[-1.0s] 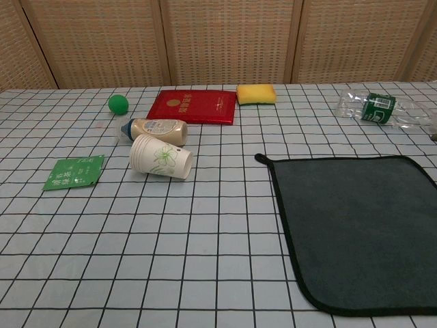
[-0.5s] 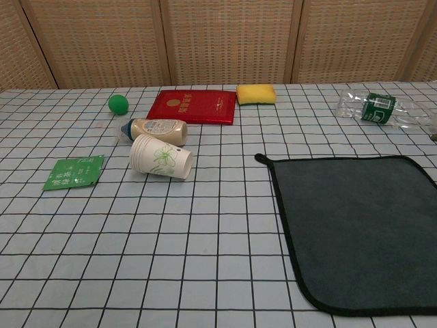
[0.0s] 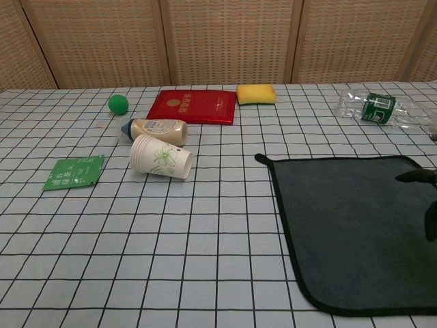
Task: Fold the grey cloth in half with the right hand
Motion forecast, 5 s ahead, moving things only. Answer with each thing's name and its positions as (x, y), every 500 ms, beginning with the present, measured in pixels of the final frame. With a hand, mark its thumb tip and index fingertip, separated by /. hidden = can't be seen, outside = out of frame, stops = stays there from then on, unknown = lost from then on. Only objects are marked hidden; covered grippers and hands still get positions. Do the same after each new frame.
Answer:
grey and yellow cloth: (369, 229) (369, 229) (369, 229) (369, 229) (368, 225) (362, 212) (358, 202) (357, 193) (356, 188) (356, 183) (356, 184)
five-fingered robot hand: (436, 273)/(431, 240) (436, 311)/(409, 282) (436, 319)/(408, 293) (431, 310)/(411, 290) (419, 285)/(407, 274) (403, 241)/(384, 223) (371, 204)/(357, 189) (354, 182)/(344, 170) (349, 168)/(343, 157) (348, 158)/(343, 148) (352, 172)/(328, 114)

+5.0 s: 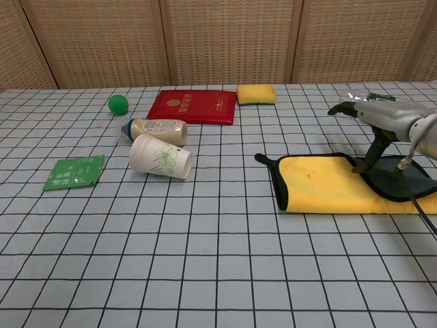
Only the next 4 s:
five-fingered robot hand: (352, 172)/(328, 114) (386, 167)/(360, 130) (419, 211)/(395, 181) (417, 201)/(404, 183) (408, 187)/(404, 180) (407, 162)/(405, 154) (417, 154)/(416, 145) outside outside

